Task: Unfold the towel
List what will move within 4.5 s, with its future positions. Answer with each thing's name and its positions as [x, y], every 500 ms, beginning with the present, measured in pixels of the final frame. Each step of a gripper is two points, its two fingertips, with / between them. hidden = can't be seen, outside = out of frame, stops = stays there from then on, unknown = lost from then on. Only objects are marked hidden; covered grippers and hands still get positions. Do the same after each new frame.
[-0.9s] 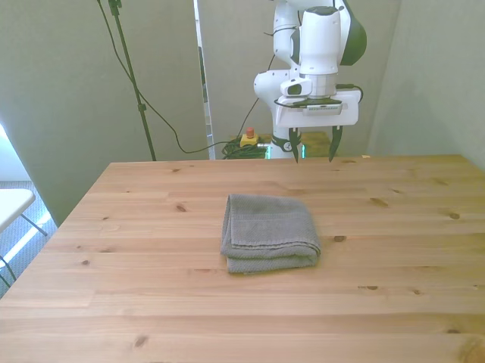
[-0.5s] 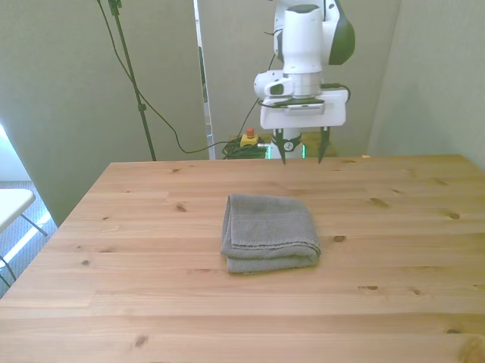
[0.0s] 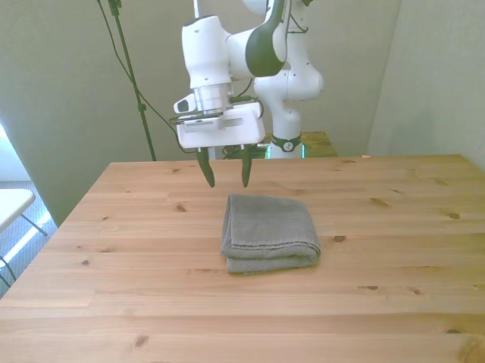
gray towel: [270, 234] [270, 234] [270, 234] [270, 233] [279, 230] [300, 226] [319, 229] [337, 236] [345, 239] [345, 239]
gripper: [214, 183]/[244, 183] [223, 205]/[252, 202] [229, 208]/[256, 203] [234, 207]/[251, 204] [262, 195]/[269, 193] [328, 173]/[328, 173] [370, 180]/[370, 180] [400, 185]/[400, 185] [401, 193]/[407, 181] [349, 184]/[375, 169]

